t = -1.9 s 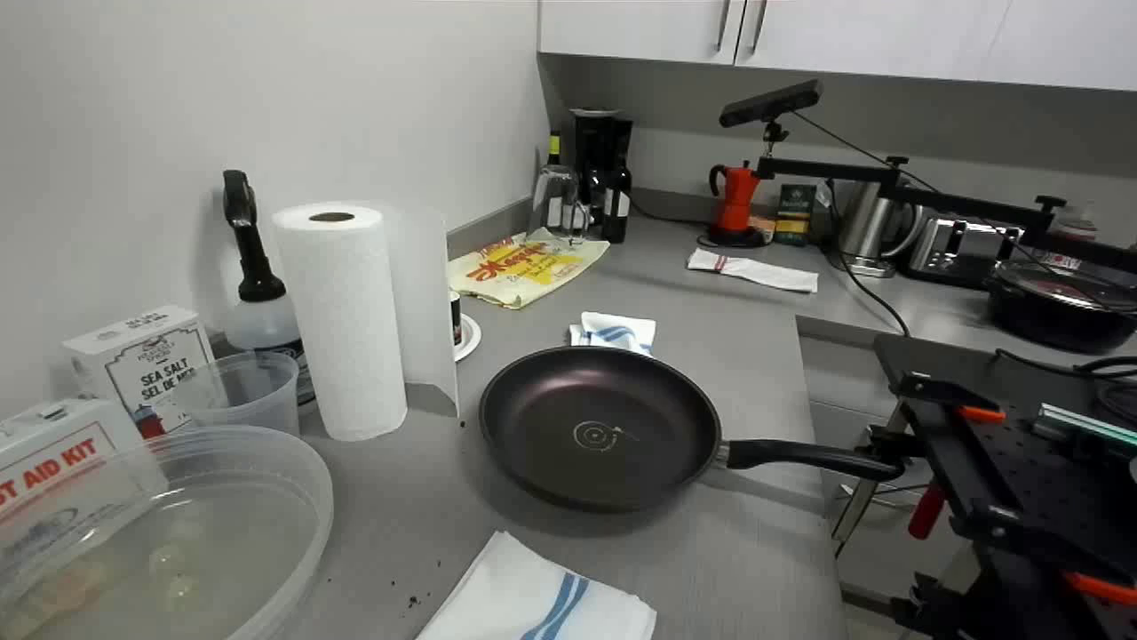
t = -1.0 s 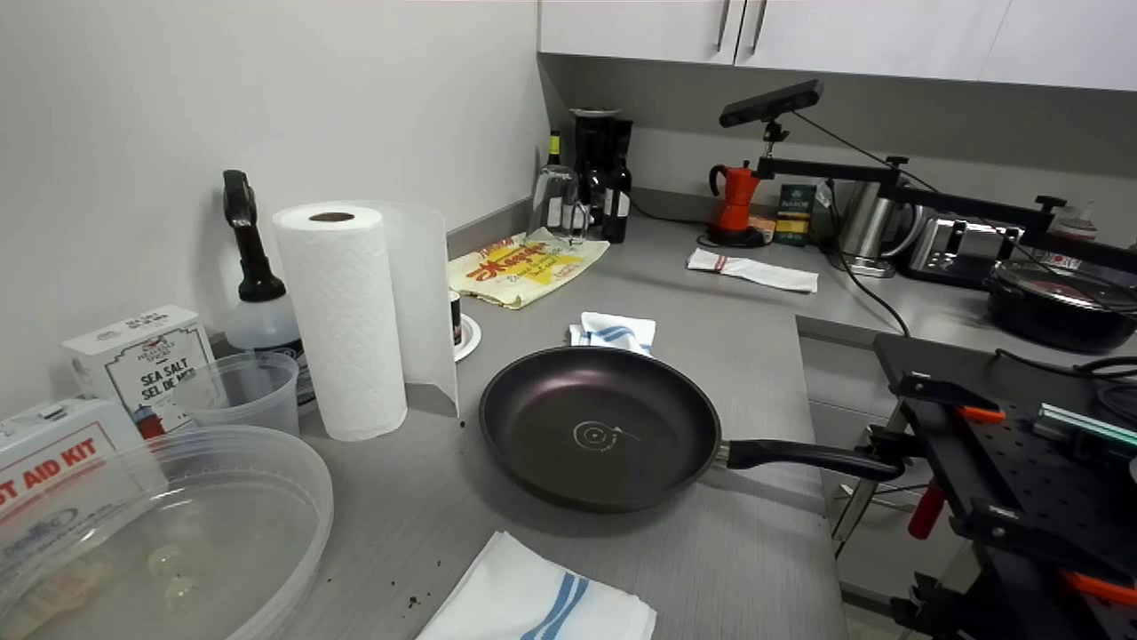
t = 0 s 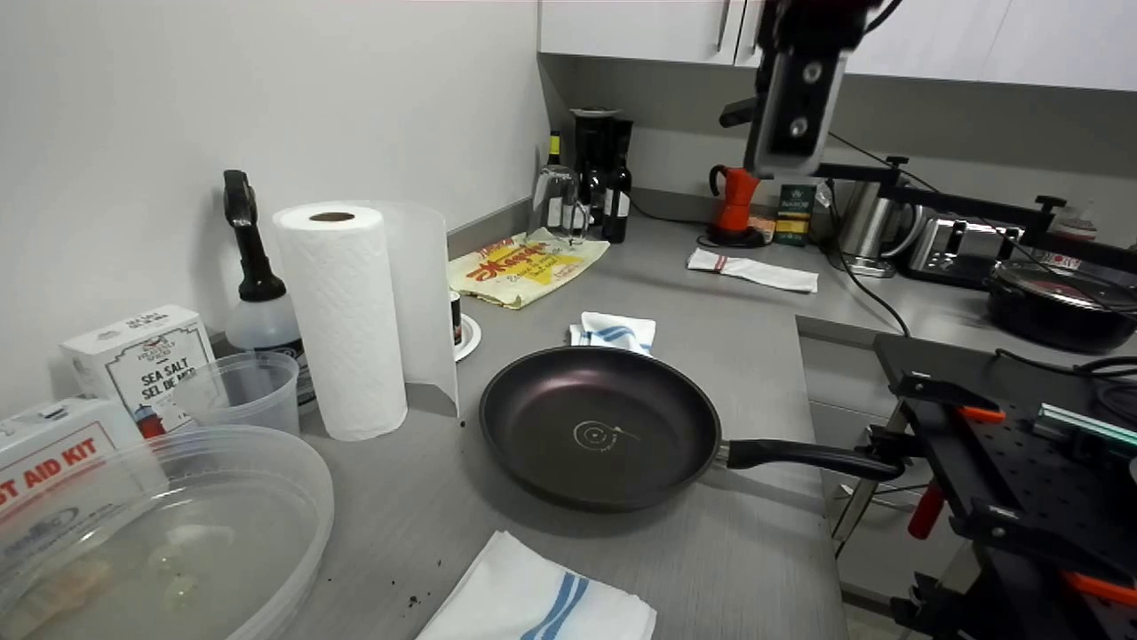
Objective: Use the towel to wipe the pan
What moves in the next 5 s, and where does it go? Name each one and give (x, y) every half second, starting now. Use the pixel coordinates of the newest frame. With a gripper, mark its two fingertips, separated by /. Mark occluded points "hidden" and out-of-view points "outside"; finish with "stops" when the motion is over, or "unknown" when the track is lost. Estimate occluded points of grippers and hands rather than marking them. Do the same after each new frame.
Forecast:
gripper: (755, 172)/(770, 177) (691, 347)/(659, 413) (653, 460)/(623, 557) (597, 524)/(579, 634) (550, 533)/(541, 629) (546, 559)/outside (536, 600)/outside (526, 587)/outside (528, 593)/outside (531, 605)/outside (534, 622)/outside

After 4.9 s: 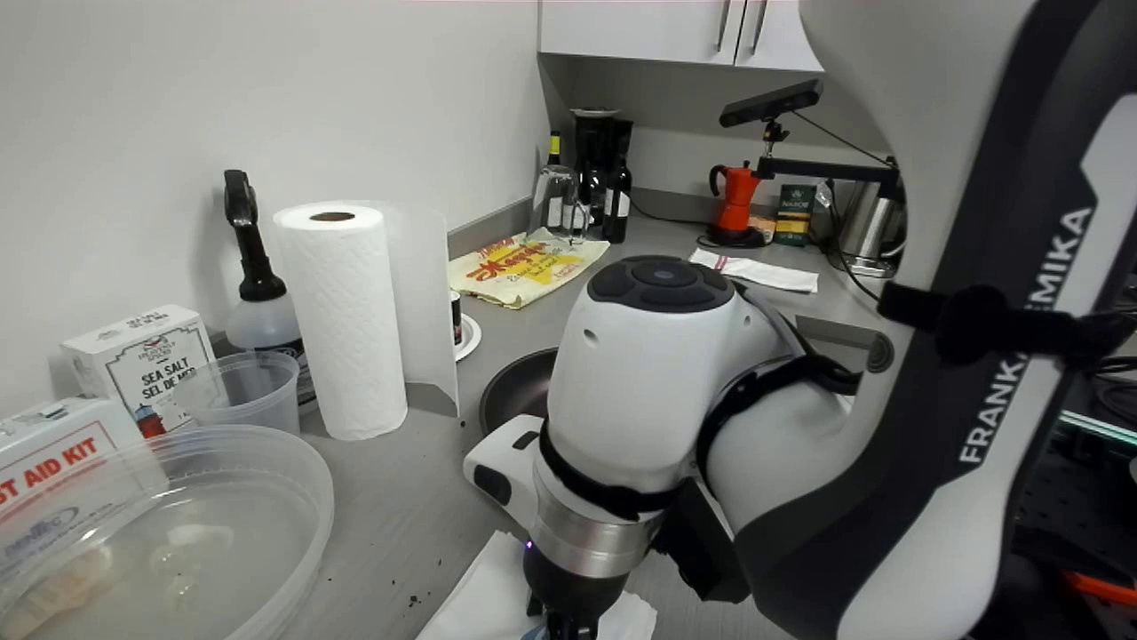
white towel with blue stripes: (531, 620) (530, 620) (532, 617) (552, 591) (571, 554) (590, 441) (610, 329) (633, 339) (641, 399) (623, 435) (593, 455)
gripper: (535, 614)/outside (532, 633)/outside (531, 637)/outside (533, 630)/outside (569, 531)/(569, 542) (573, 385)/(571, 392) (605, 287)/(602, 290) (630, 316)/(628, 318) (646, 388)/(643, 392) (612, 417)/(608, 422) (590, 435)/(587, 441)

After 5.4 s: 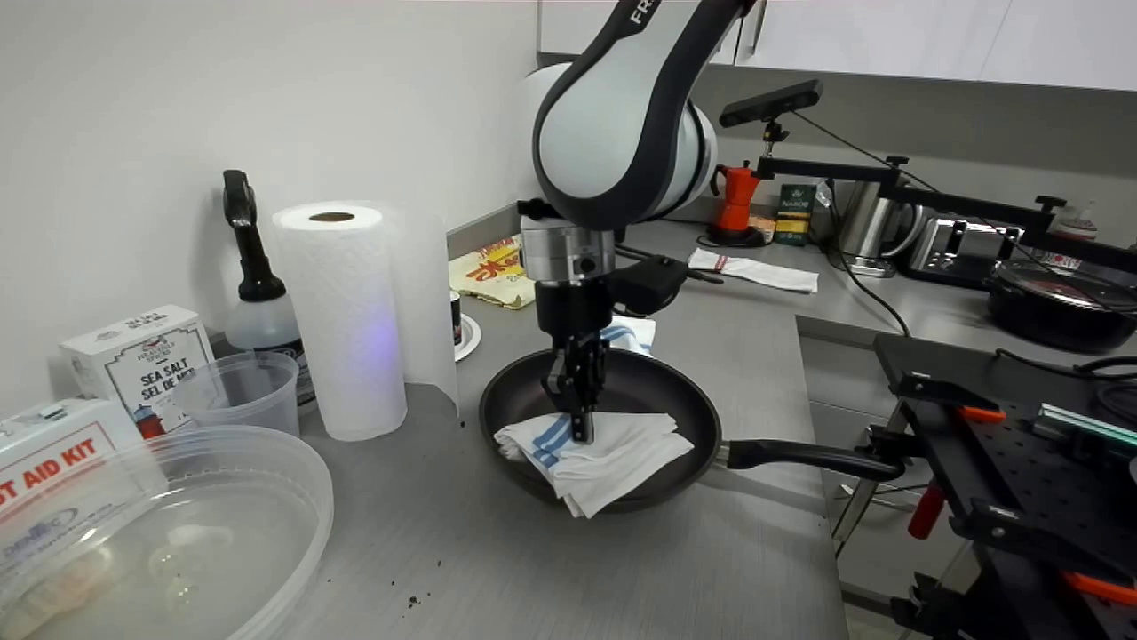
white towel with blue stripes: (593, 457) (593, 463) (600, 475) (604, 475) (612, 476) (612, 473) (601, 457) (600, 423) (599, 392) (579, 364) (549, 324)
gripper: (589, 436)/(585, 441) (588, 443)/(585, 449) (590, 461)/(587, 467) (595, 459)/(593, 466) (611, 470)/(610, 478) (608, 481)/(608, 488) (596, 461)/(595, 468) (597, 423)/(597, 430) (599, 398)/(599, 405) (578, 377)/(577, 384) (536, 306)/(534, 313)

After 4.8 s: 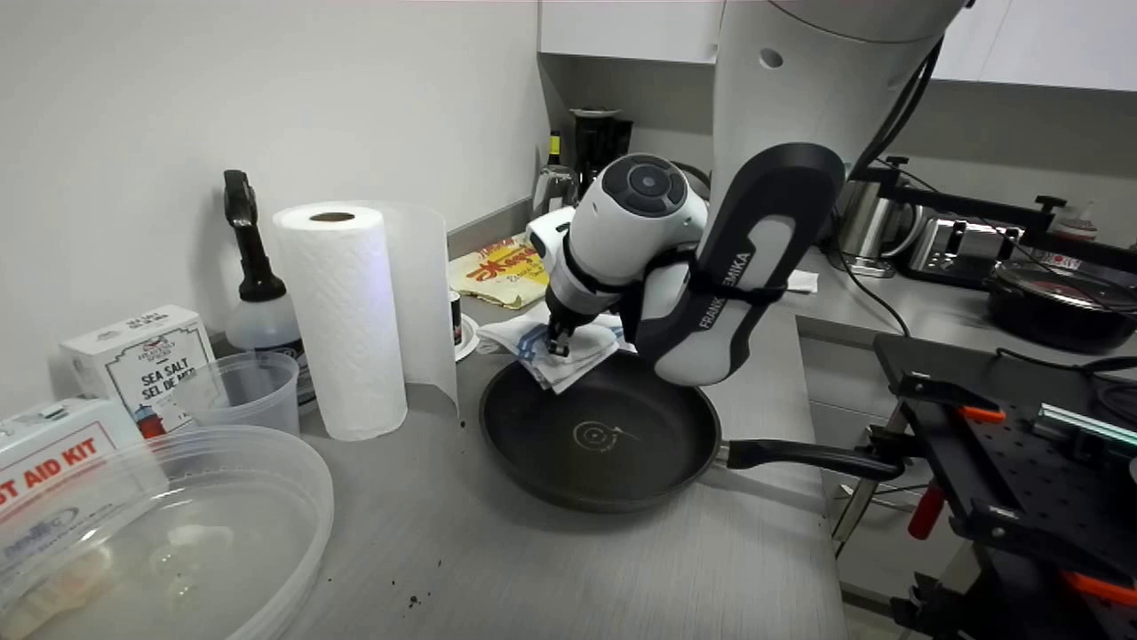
white towel with blue stripes: (558, 341) (541, 306) (551, 302) (570, 352) (562, 572) (535, 637) (515, 638) (510, 630) (506, 607) stops
gripper: (548, 335)/(547, 342) (540, 290)/(538, 297) (543, 279)/(541, 285) (566, 304)/(562, 311) (544, 513)/(534, 530) outside (517, 625)/(508, 638) (508, 606)/(500, 618) (514, 578)/(492, 607) (535, 554)/(474, 629) (567, 445)/(490, 516)

